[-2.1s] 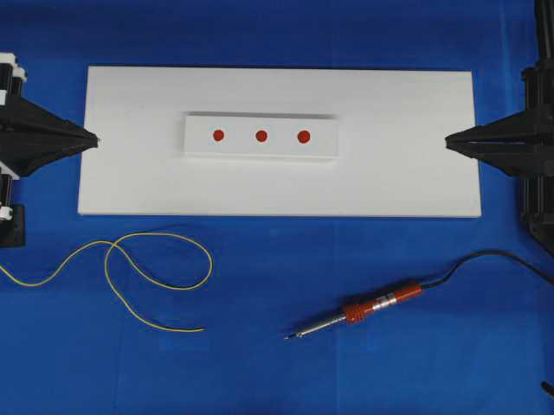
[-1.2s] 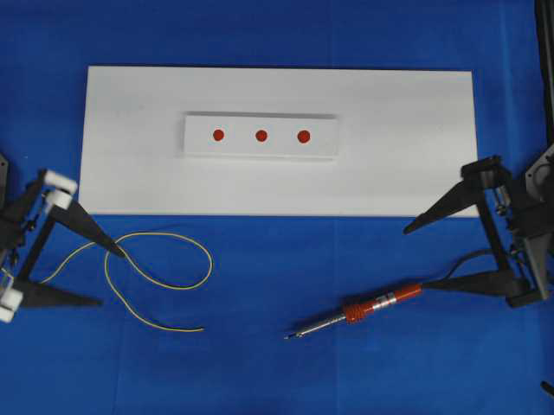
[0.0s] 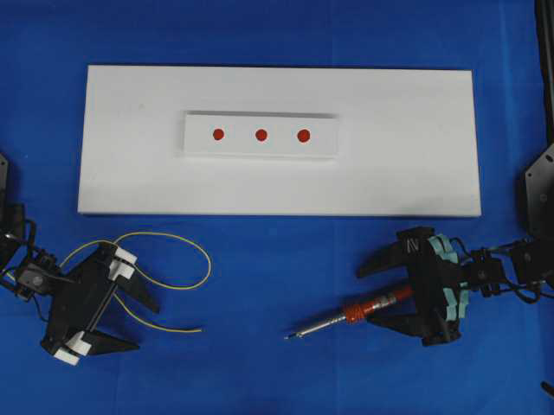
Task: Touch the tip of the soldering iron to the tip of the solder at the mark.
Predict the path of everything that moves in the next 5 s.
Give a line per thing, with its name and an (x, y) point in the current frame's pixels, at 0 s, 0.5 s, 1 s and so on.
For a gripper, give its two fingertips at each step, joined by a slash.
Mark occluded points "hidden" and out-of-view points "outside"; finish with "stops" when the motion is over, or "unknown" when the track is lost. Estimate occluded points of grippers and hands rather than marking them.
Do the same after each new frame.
red-handled soldering iron: (365, 309) (362, 296) (366, 298) (372, 297) (369, 264) (367, 185) (367, 123) stops
yellow solder wire: (126, 273) (125, 273) (125, 271) (125, 266) (123, 247) (122, 216) (122, 193) stops
robot's left gripper: (155, 312)/(131, 354) (146, 325)/(143, 330) (148, 321)/(145, 326) (142, 304)/(139, 310) (157, 266)/(156, 272) (168, 172)/(169, 177) (178, 132)/(179, 138) (175, 131)/(177, 137) (177, 145)/(179, 150) (181, 153)/(183, 158) (183, 153)/(184, 158)
robot's right gripper: (374, 323)/(366, 276) (373, 302)/(372, 295) (374, 305)/(373, 298) (385, 306)/(383, 298) (378, 277)/(377, 269) (371, 181)/(372, 174) (372, 129)/(374, 122) stops

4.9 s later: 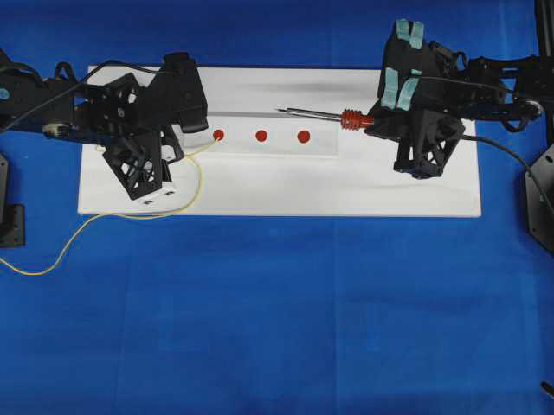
red-handled soldering iron: (364, 121) (364, 121) (351, 123) (317, 126) (305, 132) (297, 137) stops
robot's left gripper: (184, 153)/(185, 158) (183, 153)/(184, 158) (182, 153)/(184, 158) (183, 153)/(184, 158) (183, 153)/(184, 158) (182, 153)/(184, 158) (182, 153)/(183, 158) (182, 153)/(184, 158) (182, 153)/(183, 158) (176, 153)/(177, 157) (155, 150)/(156, 155)
robot's right gripper: (369, 131)/(370, 124) (369, 131)/(370, 124) (356, 134)/(358, 127) (315, 137)/(317, 130) (304, 145)/(305, 139) stops

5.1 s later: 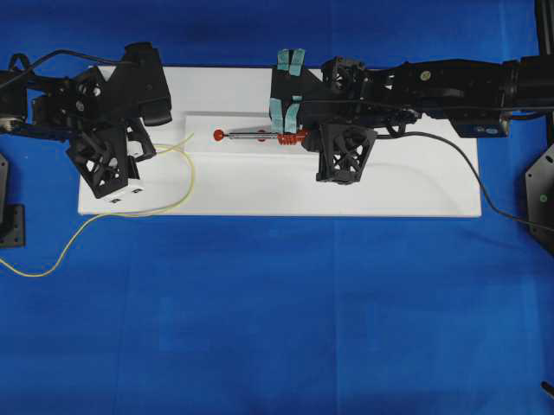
red-handled soldering iron: (298, 137) (324, 125) (339, 127) (352, 127) (353, 126) (354, 126) (349, 129) (344, 133) stops
yellow solder wire: (114, 195) (114, 195) (122, 193) (133, 189) (142, 192) stops
robot's left gripper: (155, 150)/(156, 155) (155, 150)/(156, 155) (156, 149)/(158, 155) (212, 139)/(214, 145) (231, 149)/(233, 154) (232, 155)/(234, 160) stops
robot's right gripper: (304, 144)/(305, 137) (332, 134)/(333, 127) (357, 137)/(358, 130) (358, 136)/(360, 129) (359, 135)/(361, 128) (360, 135)/(361, 128) (357, 138)/(359, 131) (350, 143)/(351, 136) stops

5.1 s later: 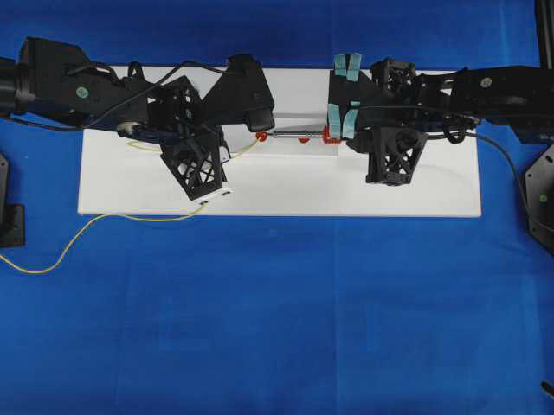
red-handled soldering iron: (343, 135) (343, 135) (343, 135) (343, 135) (347, 132) (355, 129) (392, 129) stops
yellow solder wire: (143, 193) (143, 193) (142, 193) (141, 191) (136, 191) (133, 192) (134, 192) (147, 190) (161, 195) stops
robot's left gripper: (229, 156)/(231, 161) (229, 156)/(230, 161) (229, 156)/(230, 161) (228, 149)/(229, 154) (200, 142)/(202, 147) (200, 142)/(202, 147) (202, 141)/(204, 146) (241, 146)/(243, 151) (268, 155)/(269, 159) (273, 154)/(275, 159) (272, 155)/(274, 160)
robot's right gripper: (350, 143)/(351, 137) (350, 143)/(351, 137) (350, 143)/(351, 136) (350, 143)/(351, 136) (350, 143)/(351, 137) (363, 138)/(365, 131) (398, 139)/(399, 132) (399, 137)/(400, 130) stops

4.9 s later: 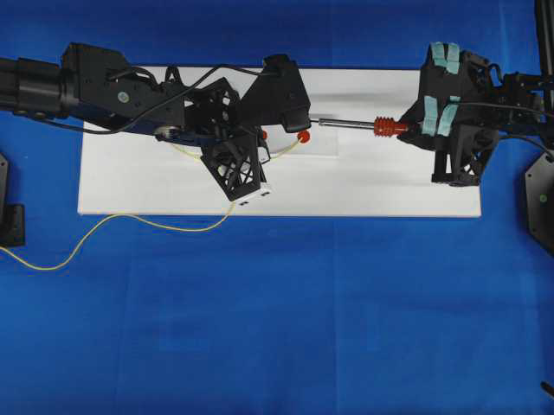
red-handled soldering iron: (396, 128) (393, 134) (385, 138) (385, 138) (385, 138) (385, 138) (385, 138) (385, 138) (385, 138) (393, 135) (413, 126)
yellow solder wire: (163, 196) (163, 196) (163, 196) (163, 196) (163, 196) (163, 196) (163, 196) (162, 196) (154, 195) (142, 196) (138, 197)
robot's left gripper: (272, 156)/(273, 161) (272, 156)/(273, 161) (271, 156)/(273, 161) (271, 156)/(273, 161) (271, 156)/(273, 161) (271, 156)/(273, 161) (271, 156)/(273, 161) (271, 156)/(273, 161) (250, 147)/(251, 153) (222, 145)/(223, 150) (205, 151)/(207, 156)
robot's right gripper: (403, 138)/(404, 131) (400, 144)/(401, 137) (393, 147)/(394, 140) (393, 148)/(394, 141) (393, 148)/(395, 141) (393, 148)/(395, 141) (393, 148)/(395, 141) (393, 148)/(395, 141) (393, 148)/(394, 141) (393, 147)/(394, 140) (417, 136)/(419, 129)

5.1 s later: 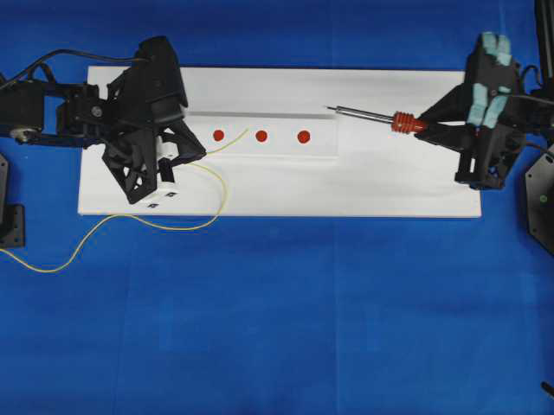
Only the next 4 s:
red-handled soldering iron: (415, 125) (399, 203) (381, 279) (364, 313) (361, 330) stops
yellow solder wire: (138, 197) (132, 228) (131, 254) stops
robot's left gripper: (205, 150)/(206, 156) (200, 207)/(201, 212) (163, 297)/(162, 303) (158, 318)/(157, 323) (168, 307)/(153, 359) (147, 293)/(127, 351) (98, 180)/(76, 248) (65, 125)/(61, 188) (66, 129)/(62, 190)
robot's right gripper: (420, 135)/(422, 128) (405, 197)/(406, 189) (388, 290)/(387, 283) (371, 312)/(369, 305) (367, 347)/(361, 317) (377, 335)/(363, 276) (430, 222)/(421, 153) (456, 170)/(461, 110) (446, 176)/(451, 118)

